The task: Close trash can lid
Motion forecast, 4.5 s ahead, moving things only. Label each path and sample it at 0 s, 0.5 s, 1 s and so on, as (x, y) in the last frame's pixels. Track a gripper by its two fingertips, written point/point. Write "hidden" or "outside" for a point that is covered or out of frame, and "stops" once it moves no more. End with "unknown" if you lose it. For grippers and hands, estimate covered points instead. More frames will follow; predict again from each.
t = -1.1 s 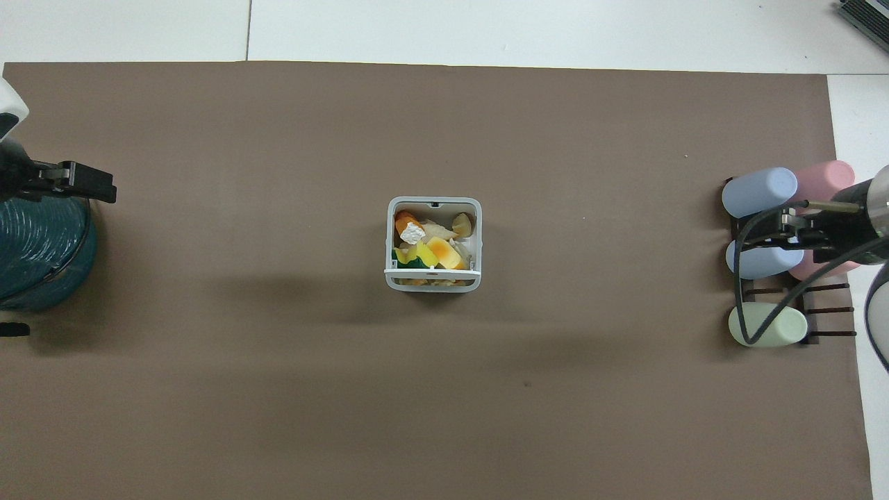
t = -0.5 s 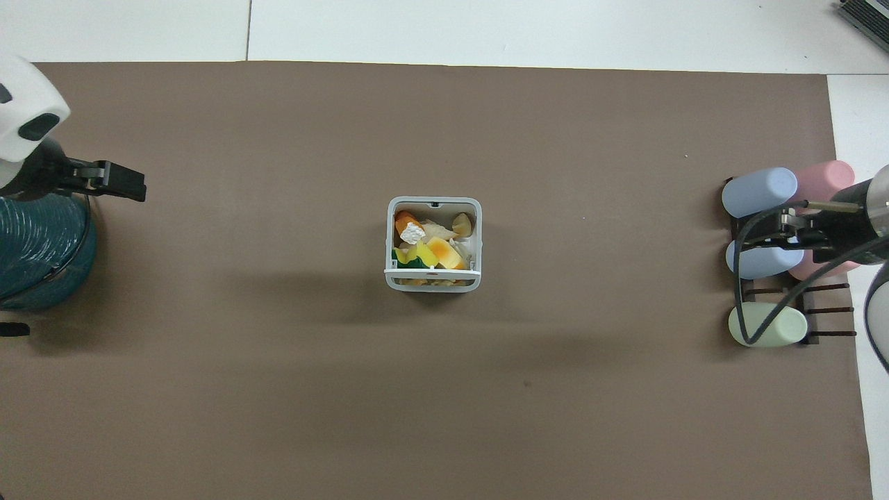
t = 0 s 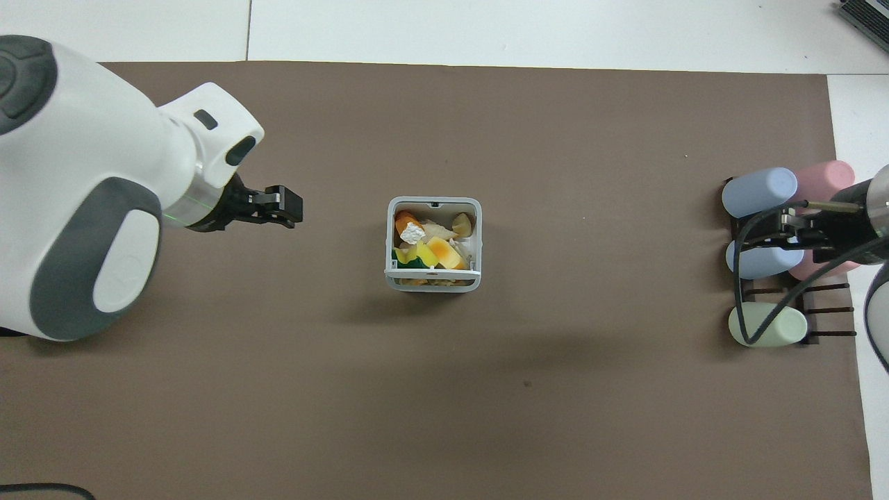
white trash can lid: (433, 278) (433, 278) (433, 278) (433, 264) (433, 251) stops
left gripper: (301, 211)/(299, 222) (416, 292)/(415, 300) (442, 302)/(439, 310) (459, 272)/(456, 280) (463, 242)/(461, 251) (461, 223)/(460, 231) (447, 210)/(446, 219) (353, 167)/(349, 176) (172, 165)/(167, 177) (69, 190)/(68, 201)

